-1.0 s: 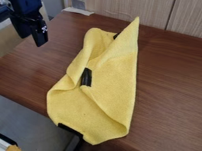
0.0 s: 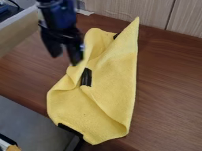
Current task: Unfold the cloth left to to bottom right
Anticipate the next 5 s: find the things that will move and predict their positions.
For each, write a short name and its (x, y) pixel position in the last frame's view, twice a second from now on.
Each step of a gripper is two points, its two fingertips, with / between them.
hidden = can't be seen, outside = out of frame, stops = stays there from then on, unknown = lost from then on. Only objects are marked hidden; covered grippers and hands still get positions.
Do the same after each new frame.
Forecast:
yellow cloth with black tabs: (98, 86) (98, 86) (98, 86) (99, 85) (100, 84) (101, 83) (109, 80) (118, 78) (122, 79) (124, 80) (125, 80)
black robot gripper: (56, 55)/(76, 64) (68, 74)/(89, 85) (74, 85)/(94, 98) (78, 82)/(93, 92) (82, 80)/(92, 86) (87, 78)/(91, 81) (122, 74)/(127, 76) (160, 73)/(165, 76) (172, 85)/(178, 89) (164, 84)/(182, 96) (161, 80)/(183, 98)

